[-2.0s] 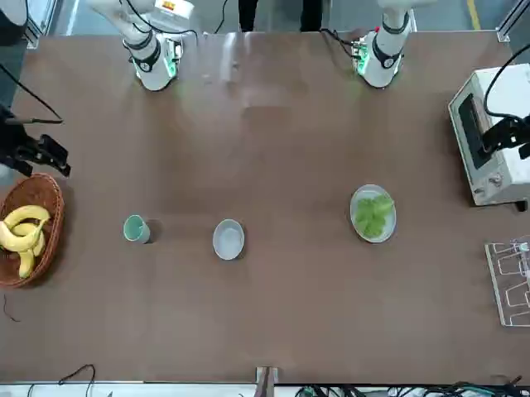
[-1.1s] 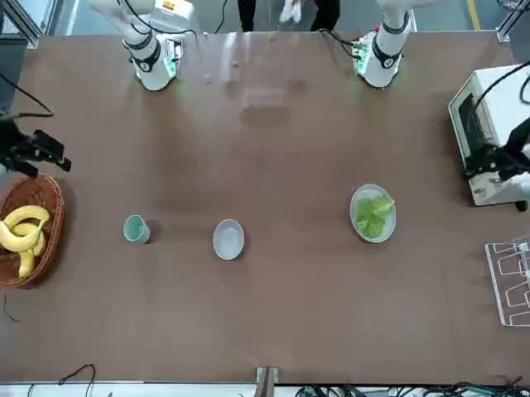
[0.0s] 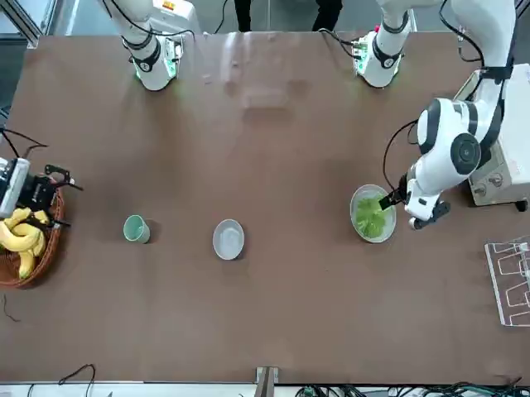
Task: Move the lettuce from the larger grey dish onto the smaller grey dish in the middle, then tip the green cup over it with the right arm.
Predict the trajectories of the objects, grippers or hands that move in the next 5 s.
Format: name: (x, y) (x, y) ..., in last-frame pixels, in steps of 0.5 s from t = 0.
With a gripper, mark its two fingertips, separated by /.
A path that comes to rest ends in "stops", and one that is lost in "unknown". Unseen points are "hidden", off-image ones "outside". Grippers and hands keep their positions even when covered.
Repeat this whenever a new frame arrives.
green lettuce leaf: (373, 215) (373, 215) (372, 217) (377, 213) (364, 206) (329, 210) (271, 218) (237, 222) (232, 233) (231, 237) (231, 239)
green cup: (137, 229) (137, 229) (137, 229) (137, 229) (137, 229) (137, 229) (137, 229) (137, 230) (139, 231) (142, 237) (144, 240)
left gripper: (83, 189)/(70, 226) (100, 201)/(90, 233) (118, 213)/(107, 244) (125, 218)/(114, 247) (129, 217)/(119, 248) (132, 217)/(125, 248) (137, 217)/(131, 247) (141, 218)/(135, 246) (142, 220)/(136, 245) (145, 225)/(139, 250) (148, 228)/(142, 253)
right gripper: (379, 202)/(383, 210) (372, 215)/(377, 222) (370, 220)/(375, 227) (378, 218)/(382, 222) (367, 212)/(371, 216) (331, 217)/(335, 222) (272, 221)/(276, 225) (237, 218)/(241, 222) (233, 227)/(237, 231) (232, 230)/(236, 234) (232, 231)/(236, 235)

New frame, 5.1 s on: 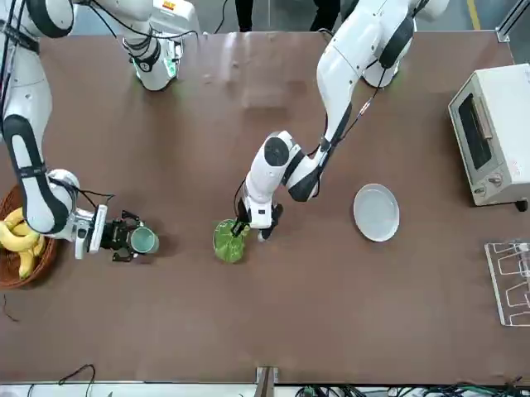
green cup: (144, 241) (147, 248) (157, 251) (176, 246) (194, 241) (193, 238) (198, 235) (202, 233) (206, 231) (210, 229) (212, 224)
left gripper: (148, 228)/(142, 254) (151, 235)/(145, 261) (162, 237)/(155, 264) (181, 233)/(173, 258) (199, 229)/(191, 253) (198, 227)/(190, 249) (203, 223)/(194, 245) (208, 221)/(198, 242) (213, 219)/(203, 238) (216, 217)/(206, 235) (220, 213)/(209, 231)
right gripper: (232, 232)/(236, 236) (236, 236)/(241, 241) (267, 237)/(272, 242) (333, 217)/(339, 224) (400, 197)/(405, 206) (459, 156)/(462, 163) (467, 163)/(471, 170) (464, 165)/(467, 173) (466, 161)/(468, 168) stops

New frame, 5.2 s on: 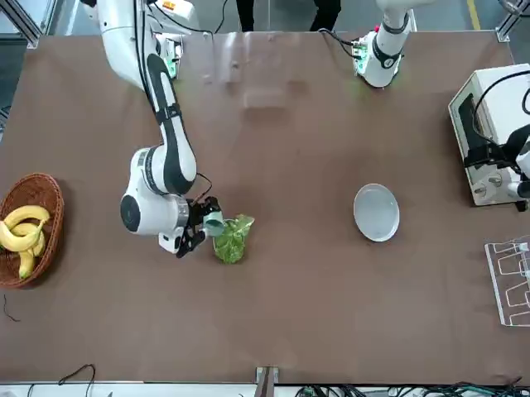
green cup: (213, 222) (211, 218) (210, 221) (212, 219) (214, 217) (216, 215) (217, 214) (218, 210) (219, 208) (216, 219) (202, 238)
left gripper: (221, 211)/(210, 229) (220, 207)/(210, 226) (219, 210)/(210, 227) (221, 209)/(212, 225) (223, 208)/(214, 224) (224, 207)/(216, 222) (225, 207)/(217, 221) (227, 207)/(218, 217) (227, 207)/(219, 216) (224, 213)/(215, 226) (208, 225)/(199, 245)

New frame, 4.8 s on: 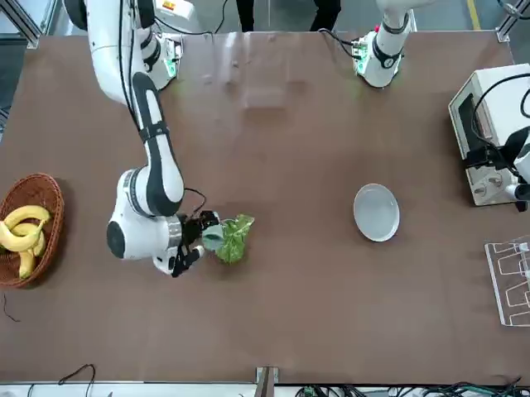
green cup: (212, 234) (188, 245) (154, 230) (133, 213) (133, 216) stops
left gripper: (219, 221)/(210, 239) (193, 232)/(184, 253) (157, 218)/(152, 242) (135, 202)/(134, 227) (135, 204)/(135, 230) (136, 207)/(135, 232) (132, 207)/(131, 238) (125, 211)/(121, 242) (117, 225)/(107, 254) (108, 242)/(93, 268) (99, 259)/(79, 282)
right gripper: (463, 160)/(465, 168) (475, 161)/(479, 169) (482, 164)/(485, 171) (475, 164)/(479, 171) (474, 164)/(478, 171) (473, 164)/(476, 171) (475, 165)/(479, 172) (482, 167)/(485, 175) (484, 167)/(487, 174) (485, 165)/(489, 173) (487, 164)/(491, 172)

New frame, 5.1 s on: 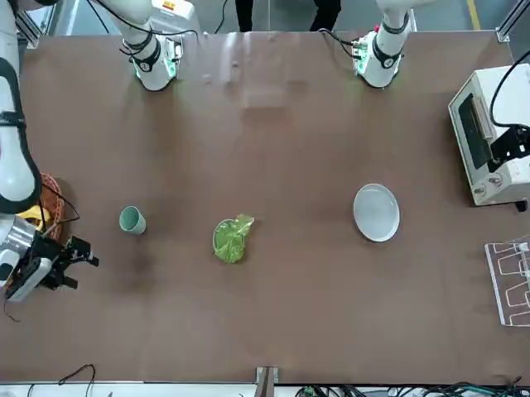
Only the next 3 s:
left gripper: (98, 262)/(76, 285) (80, 245)/(70, 257) (65, 225)/(62, 232) (52, 203)/(49, 210) (40, 181)/(37, 188) (44, 182)/(40, 189) (52, 189)/(48, 197)
right gripper: (487, 164)/(491, 171) (486, 164)/(491, 171) (483, 162)/(487, 170) (476, 159)/(480, 167) (469, 156)/(472, 164) stops

